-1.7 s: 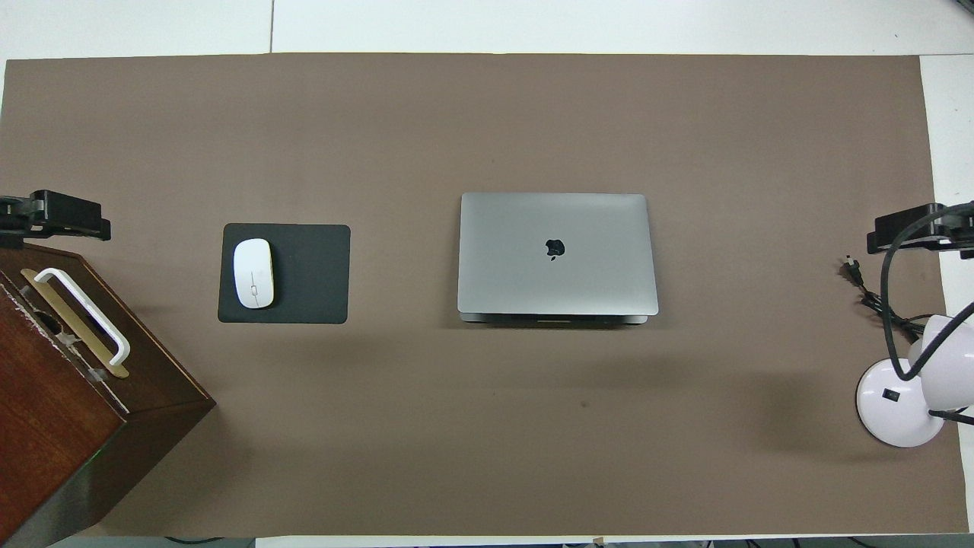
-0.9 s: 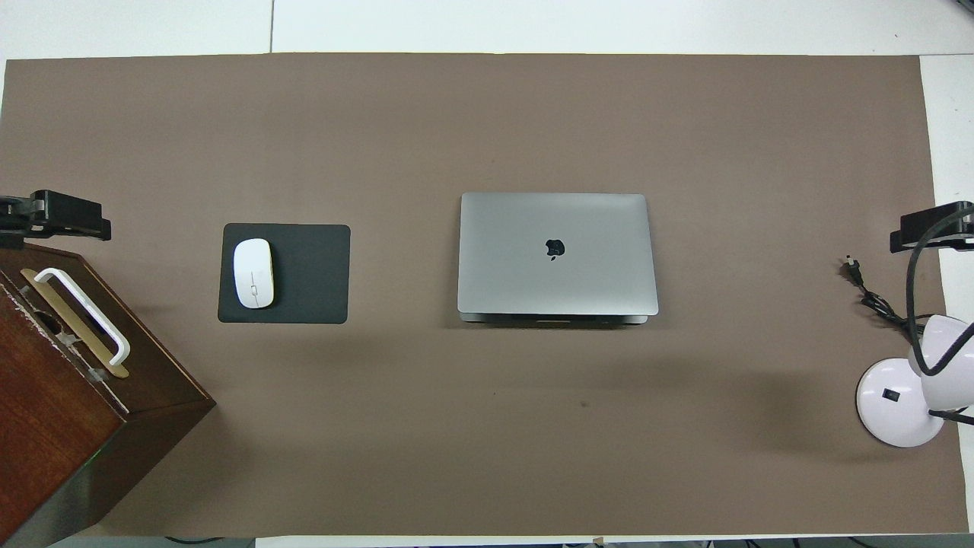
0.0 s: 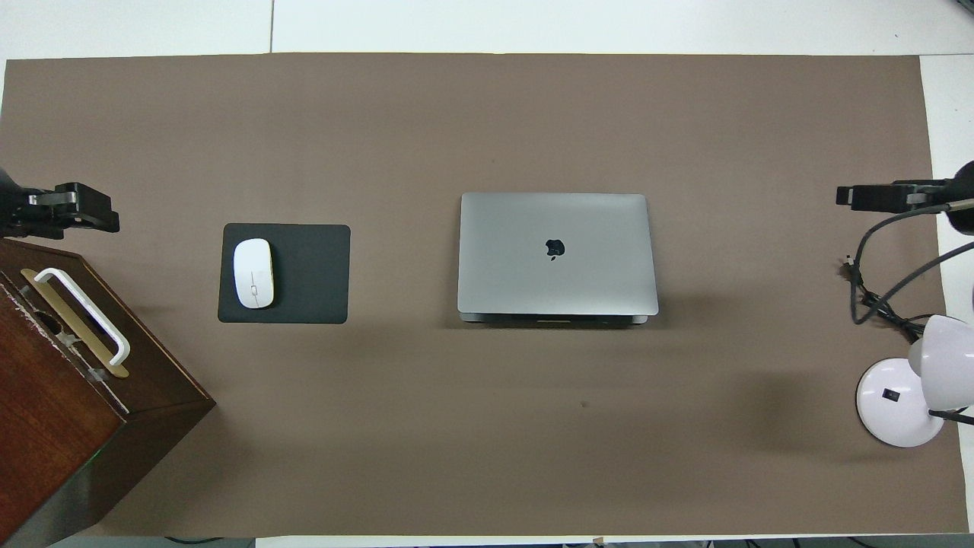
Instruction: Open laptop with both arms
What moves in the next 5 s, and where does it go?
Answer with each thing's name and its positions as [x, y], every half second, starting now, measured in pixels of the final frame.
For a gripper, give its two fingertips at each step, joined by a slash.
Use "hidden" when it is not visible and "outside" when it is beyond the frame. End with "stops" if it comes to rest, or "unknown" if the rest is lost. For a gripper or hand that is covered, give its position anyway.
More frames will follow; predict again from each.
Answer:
left gripper: [117, 216]/[117, 230] [175, 228]/[175, 242] [232, 242]/[232, 257] [280, 277]/[286, 301] [325, 307]/[339, 342] [371, 315]/[383, 360] [417, 323]/[427, 365] [435, 325]/[442, 363] [442, 320]/[450, 357] [454, 314]/[462, 345] [461, 312]/[471, 337]
right gripper: [839, 189]/[839, 202] [775, 227]/[772, 239] [715, 264]/[708, 275] [677, 280]/[671, 291] [634, 296]/[626, 307] [601, 305]/[593, 316] [598, 277]/[591, 286] [598, 272]/[591, 282] [589, 277]/[581, 287] [578, 279]/[570, 288] [577, 269]/[569, 276]

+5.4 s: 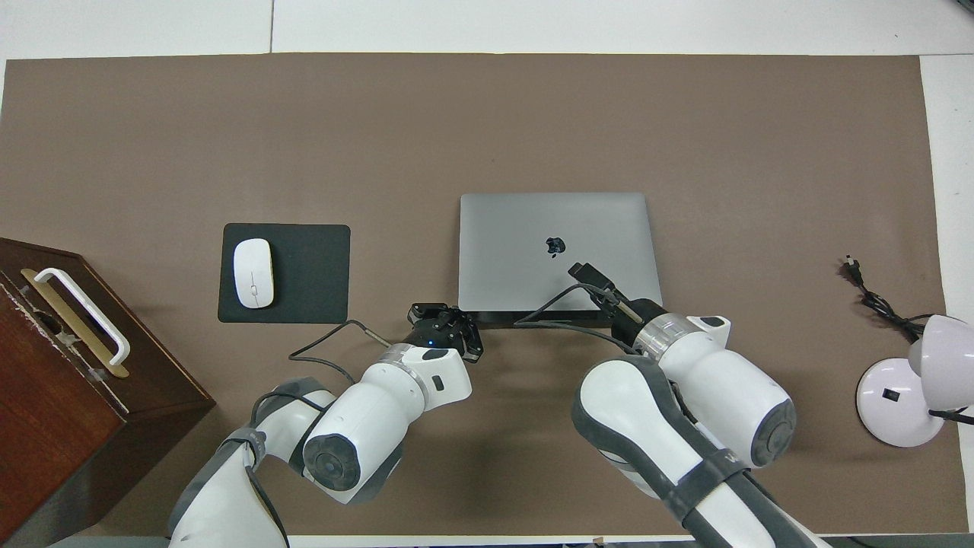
silver laptop: [557, 257] [558, 257] [561, 256] [561, 244] [560, 232] stops
left gripper: [466, 314]/[476, 335] [468, 310]/[478, 331] [471, 304]/[478, 326] [472, 303]/[478, 324] [472, 303]/[478, 324] [469, 298]/[476, 320] [464, 290]/[473, 314] [437, 286]/[445, 308] [404, 283]/[412, 302] [360, 277]/[366, 295] [258, 261]/[261, 276]
right gripper: [578, 265]/[571, 272] [582, 253]/[573, 260] [586, 210]/[577, 219] [589, 156]/[579, 166] [594, 113]/[583, 124] [582, 96]/[570, 107] [556, 72]/[543, 85] [563, 65]/[551, 80] [579, 63]/[569, 79] [585, 67]/[577, 84] [583, 83]/[577, 99]

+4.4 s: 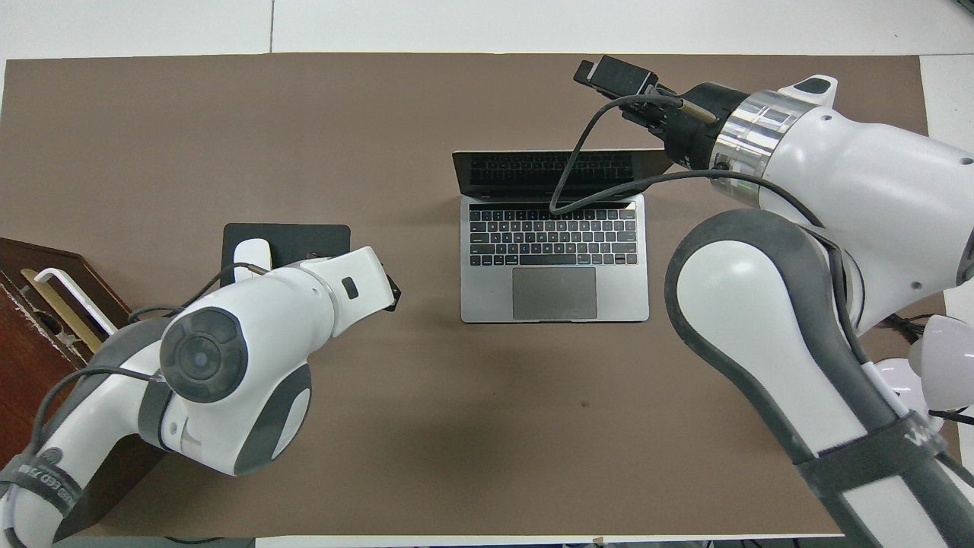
left gripper: [390, 282]/[397, 300] [288, 265]/[292, 282] [186, 249]/[187, 264] [146, 243]/[146, 256] [139, 242]/[139, 255] [131, 241]/[131, 254] [124, 239]/[124, 253] [117, 238]/[117, 252] stops
right gripper: [586, 62]/[577, 79] [584, 78]/[577, 95] [582, 94]/[577, 110] [586, 106]/[582, 123] [593, 117]/[590, 134] [599, 127]/[598, 146] [606, 138]/[606, 157] [613, 149]/[614, 168] [622, 159]/[624, 179] [638, 168]/[641, 188] [653, 176]/[657, 196]

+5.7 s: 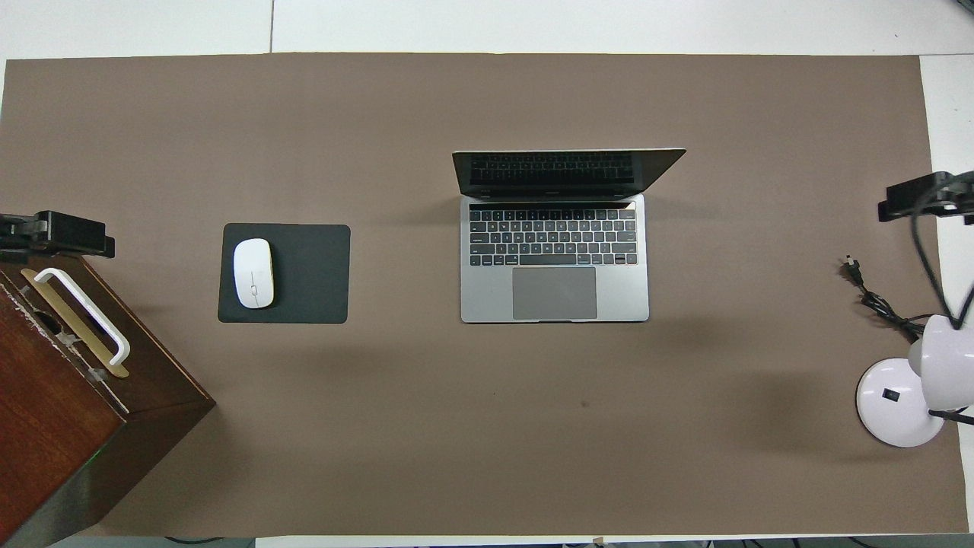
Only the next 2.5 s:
right gripper: [880, 204]/[881, 219] [857, 209]/[858, 224] [853, 204]/[855, 220] [841, 198]/[843, 214] stops

